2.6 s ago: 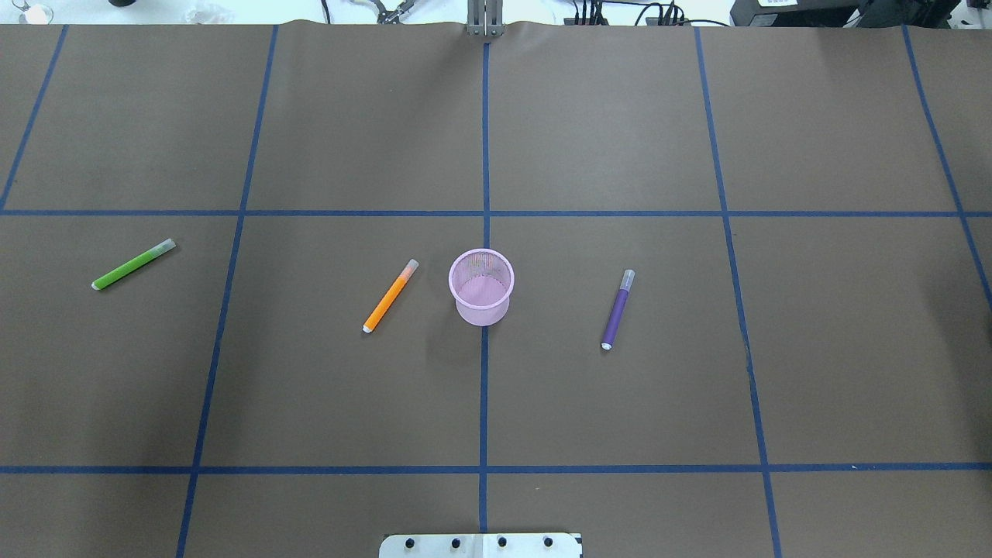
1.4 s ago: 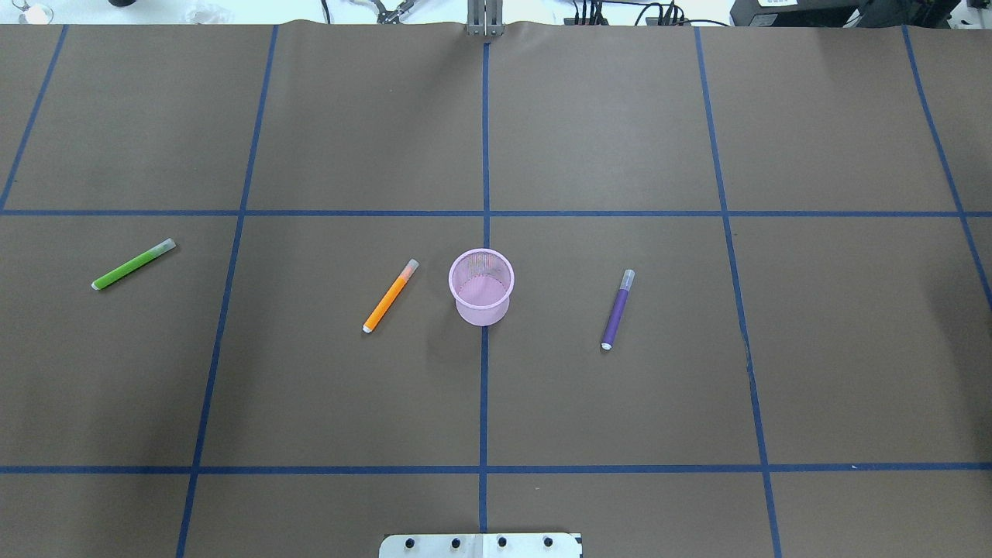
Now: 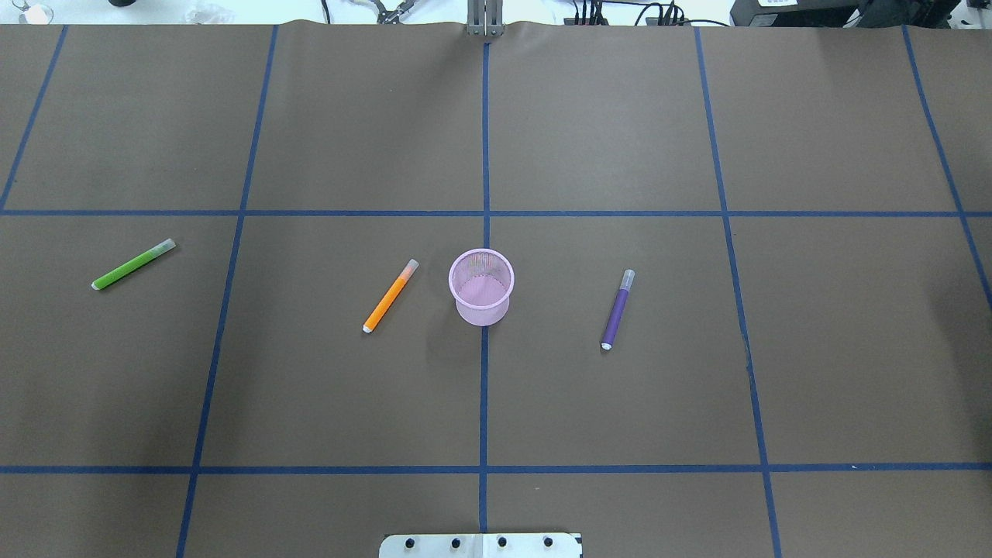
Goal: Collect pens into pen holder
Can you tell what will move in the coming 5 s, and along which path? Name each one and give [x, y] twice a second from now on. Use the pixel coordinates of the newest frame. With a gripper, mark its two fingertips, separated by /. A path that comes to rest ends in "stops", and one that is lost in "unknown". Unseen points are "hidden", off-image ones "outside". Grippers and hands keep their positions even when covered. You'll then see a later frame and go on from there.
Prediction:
yellow pen: hidden hidden hidden hidden hidden [805, 215] [669, 222] [548, 232] [518, 249] [504, 261] [496, 273]
robot's left gripper: outside outside outside outside outside [44, 184]/[94, 194] [88, 194]/[134, 215] [73, 202]/[111, 235] stops
robot's right gripper: outside outside outside [982, 249]/outside [926, 204]/[937, 206] [785, 187]/[796, 191] [653, 185]/[664, 191] [553, 210]/[564, 217] [531, 219]/[542, 226] [518, 235]/[528, 242] [511, 241]/[522, 248]

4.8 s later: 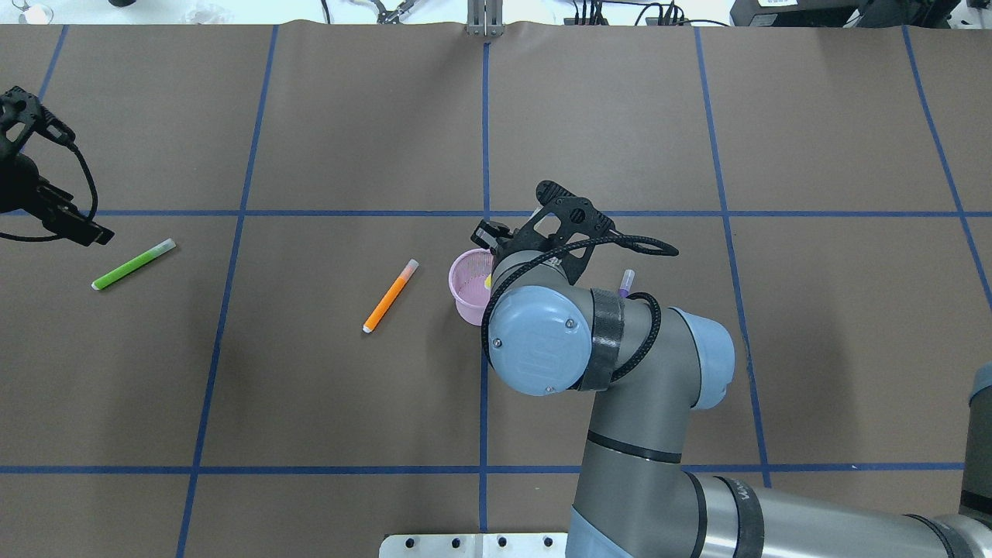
green pen: [133, 265] [133, 265] [133, 265] [133, 265] [133, 265] [133, 265] [133, 265] [133, 265] [133, 263] [140, 232] [182, 188]
robot's left gripper: [70, 204]/[108, 239] [68, 207]/[107, 241] [68, 217]/[107, 249] [112, 231]/[143, 261] [138, 244]/[156, 275] [140, 241]/[152, 269] [146, 238]/[157, 263] [147, 242]/[156, 263] [149, 250]/[153, 259] [148, 219]/[152, 226] [190, 165]/[196, 172]
robot's right gripper: [513, 240]/[524, 246] [501, 240]/[524, 254] [486, 229]/[543, 261] [557, 205]/[618, 233] [612, 194]/[675, 219] [632, 193]/[695, 217] [635, 190]/[698, 215] [634, 190]/[698, 215] [634, 189]/[697, 214] [634, 187]/[697, 212] [645, 184]/[708, 209]

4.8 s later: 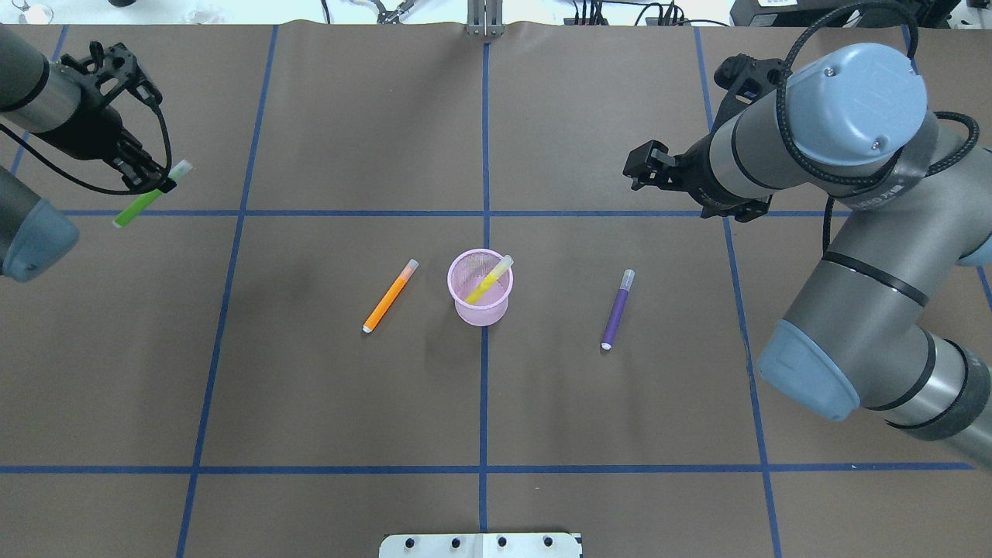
green pen: [152, 194] [247, 183] [385, 197] [480, 203] [485, 219] [489, 235] [487, 274] [487, 282] stops
robot's left gripper: [170, 179]/[175, 187] [257, 168]/[263, 176] [400, 181]/[406, 190] [491, 188]/[499, 196] [503, 213]/[511, 222] [500, 216]/[508, 224] [496, 212]/[514, 231] [462, 217]/[485, 242] [371, 225]/[393, 243] [309, 215]/[331, 229] [295, 215]/[316, 228]
robot's right gripper: [638, 185]/[702, 210] [665, 183]/[729, 206] [697, 188]/[761, 206] [701, 188]/[765, 206] [700, 188]/[764, 205] [697, 186]/[762, 204] [696, 185]/[760, 203] [693, 190]/[756, 209] [646, 223]/[707, 242] [610, 234]/[663, 257] [597, 258]/[642, 279]

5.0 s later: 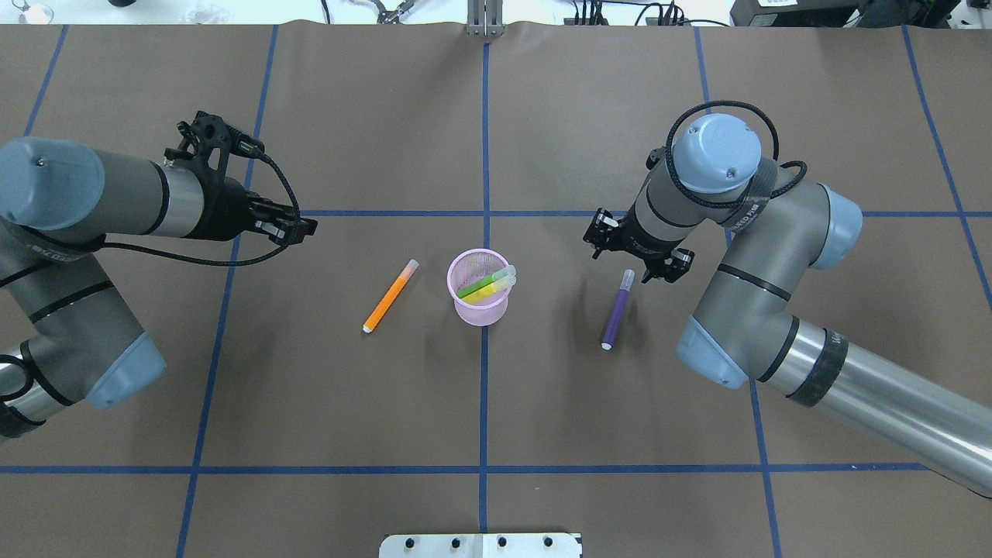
purple pen: [617, 310] [617, 310] [617, 310] [617, 310] [617, 310] [617, 309] [614, 302] [608, 256] [578, 220] hidden hidden
robot's left gripper: [295, 214]/[316, 227] [284, 209]/[326, 232] [284, 208]/[328, 231] [284, 207]/[328, 229] [282, 208]/[326, 229] [280, 208]/[325, 230] [291, 210]/[337, 229] [324, 240]/[372, 263] [342, 254]/[390, 282] [335, 260]/[383, 288] [332, 262]/[379, 290]
robot's right gripper: [597, 256]/[642, 278] [599, 277]/[640, 297] [604, 287]/[640, 304] [603, 295]/[636, 310] [610, 301]/[630, 310] [613, 304]/[623, 309] [609, 288]/[619, 293] [607, 250]/[617, 256] [570, 202]/[580, 209] [515, 192]/[526, 199] [499, 231]/[511, 236]

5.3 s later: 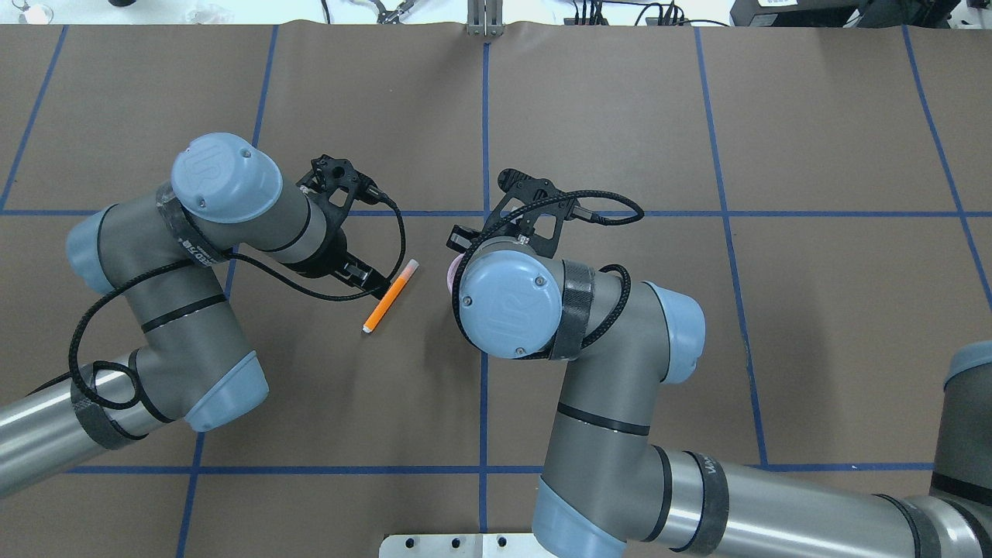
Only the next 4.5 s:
robot's left gripper: [332, 262]/[379, 290] [334, 263]/[382, 291] [353, 276]/[399, 304] [372, 269]/[412, 296] [369, 269]/[406, 294] [375, 272]/[411, 296] [386, 266]/[417, 287] stops
robot's right gripper: [495, 245]/[506, 250] [487, 253]/[500, 259] [485, 236]/[545, 260] [561, 200]/[624, 225] [601, 190]/[665, 214] [609, 190]/[673, 214] [623, 193]/[686, 217] [630, 188]/[693, 214] stops

